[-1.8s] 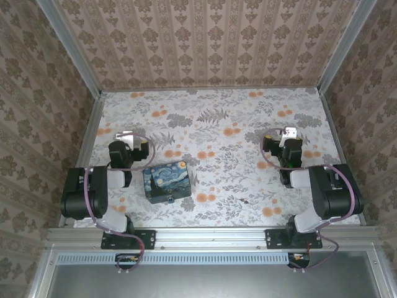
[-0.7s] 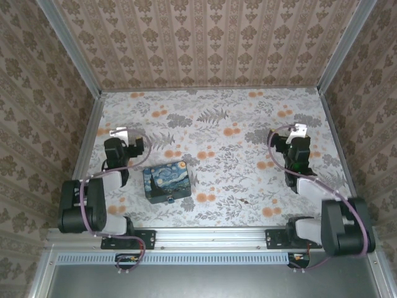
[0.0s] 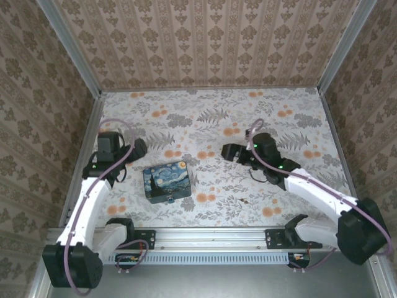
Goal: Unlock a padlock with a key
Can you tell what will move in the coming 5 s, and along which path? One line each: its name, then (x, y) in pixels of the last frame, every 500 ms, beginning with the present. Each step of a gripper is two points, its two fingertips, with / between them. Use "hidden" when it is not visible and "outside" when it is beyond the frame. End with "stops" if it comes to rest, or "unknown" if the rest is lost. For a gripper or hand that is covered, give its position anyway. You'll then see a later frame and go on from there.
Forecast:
Starry Night tin box: (167, 183) (167, 183) (169, 181) (173, 179) (183, 173) (192, 165) stops
small blue padlock: (171, 200) (171, 200) (171, 199) (173, 198) (186, 191) (194, 182) stops
robot's left gripper: (119, 153)/(140, 143) (137, 179)/(157, 171) (142, 182)/(161, 174) (151, 178)/(169, 170) (163, 177)/(181, 169) (174, 163)/(192, 156) (159, 156)/(176, 147) (164, 160)/(181, 152) stops
robot's right gripper: (223, 148)/(238, 150) (193, 176)/(208, 177) (186, 178)/(199, 179) (188, 173)/(201, 174) (196, 166)/(204, 168) (204, 156)/(214, 161) (228, 168)/(240, 173) (235, 190)/(247, 192) (231, 198)/(242, 198) (233, 202)/(243, 202) (237, 202)/(243, 202)

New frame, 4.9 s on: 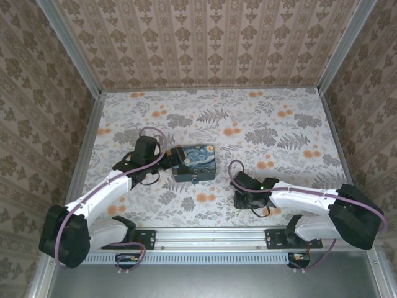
small metal key: hidden hidden hidden hidden (223, 177) (215, 170) (210, 167) (208, 165) (207, 179) (207, 194) hidden
robot's left gripper: (166, 161)/(183, 153) (164, 161)/(181, 153) (165, 160)/(182, 152) (171, 161)/(188, 154) (183, 157)/(198, 151) (194, 158)/(208, 152) (198, 160)/(211, 153) (200, 159)/(211, 153) (203, 160)/(212, 154) (205, 160)/(212, 156) (181, 153)/(194, 145)
robot's right gripper: (237, 202)/(243, 202) (239, 202)/(241, 202) (238, 199)/(239, 199) (235, 188)/(235, 188) (221, 174)/(222, 174) (213, 167)/(213, 167) (212, 167)/(212, 167) (210, 165)/(210, 165) (209, 164)/(209, 164) (208, 164)/(208, 164) (209, 183)/(218, 184)

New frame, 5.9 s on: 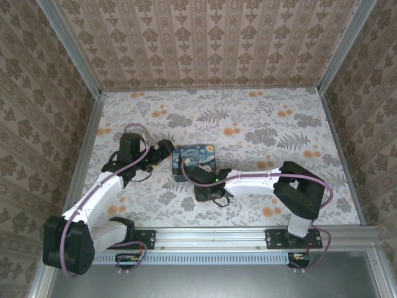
small metal key: hidden hidden hidden (213, 163) (211, 158) (207, 150) (206, 148) stops
robot's left gripper: (160, 157)/(173, 145) (161, 160)/(174, 148) (161, 158)/(174, 147) (182, 165)/(193, 156) (197, 154)/(201, 147) (203, 151)/(206, 145) (204, 149)/(206, 145) (206, 148)/(207, 147) (203, 143)/(203, 143) stops
robot's right gripper: (198, 194)/(206, 191) (202, 190)/(202, 189) (208, 188)/(209, 188) (214, 174)/(215, 174) (214, 153)/(214, 154) (210, 149)/(211, 150) (210, 149)/(210, 149) (209, 150)/(209, 150) (221, 142)/(225, 148) (217, 143)/(223, 144) (208, 148)/(212, 149)

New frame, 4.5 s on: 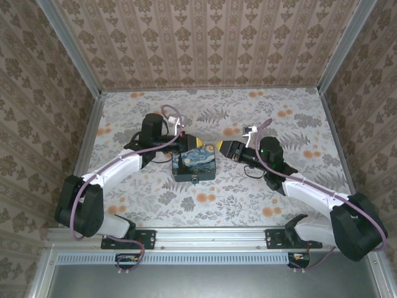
small metal key: (205, 145) (207, 145) (207, 146) (207, 147) (208, 147) (204, 152) (200, 152) (196, 152) (195, 153) (194, 146) (193, 139)
robot's left gripper: (202, 142)/(203, 142) (205, 141)/(205, 141) (206, 144)/(207, 144) (208, 144)/(208, 144) (208, 144)/(208, 144) (194, 144)/(200, 135) (191, 153)/(194, 143) (197, 152)/(199, 145) (198, 150)/(198, 147) (197, 147)/(197, 146) (192, 128)/(192, 127)
robot's right gripper: (217, 143)/(222, 144) (208, 148)/(212, 149) (206, 147)/(210, 147) (207, 146)/(210, 146) (208, 146)/(208, 146) (207, 150)/(207, 150) (204, 151)/(204, 151) (197, 153)/(197, 152) (197, 152)/(197, 151) (195, 154)/(205, 147) (208, 141)/(216, 142)

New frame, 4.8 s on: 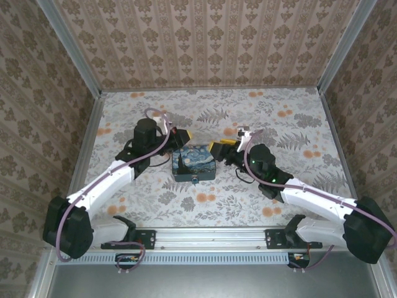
small metal key: (193, 139) (192, 137) (191, 134) (191, 133) (190, 132) (190, 132) (192, 133) (192, 154) hidden hidden hidden
robot's left gripper: (192, 133)/(192, 133) (192, 124)/(192, 124) (191, 122)/(191, 122) (191, 122)/(191, 122) (190, 122)/(190, 122) (190, 122)/(190, 122) (189, 126)/(191, 124) (179, 150)/(189, 145) (181, 189)/(194, 188) (184, 180)/(197, 181) (187, 179)/(200, 181)
robot's right gripper: (210, 141)/(220, 139) (202, 137)/(206, 140) (197, 131)/(199, 133) (193, 134)/(195, 135) (190, 134)/(191, 135) (190, 135)/(191, 135) (193, 138)/(193, 138) (205, 147)/(205, 147) (201, 164)/(202, 164) (201, 163)/(202, 163) (200, 159)/(200, 159)

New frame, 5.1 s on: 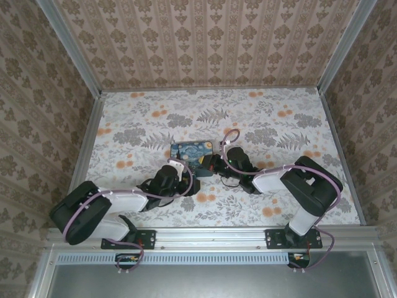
Starry Night tin box: (192, 159) (192, 156) (193, 155) (193, 154) (194, 153) stops
robot's left gripper: (188, 178)/(200, 180) (190, 172)/(202, 175) (189, 168)/(200, 168) (191, 168)/(201, 169) (194, 170)/(202, 170) (195, 169)/(203, 169) (196, 167)/(202, 166) (195, 168)/(200, 167) (196, 168)/(198, 167) (195, 166)/(195, 166) (197, 164)/(197, 164)
robot's right gripper: (200, 159)/(200, 159) (199, 156)/(199, 156) (198, 156)/(198, 156) (198, 156)/(198, 156) (199, 155)/(199, 155) (199, 155)/(199, 155) (199, 155)/(199, 155) (199, 155)/(199, 155) (199, 155)/(199, 155) (209, 162)/(210, 162) (209, 181)/(209, 181)

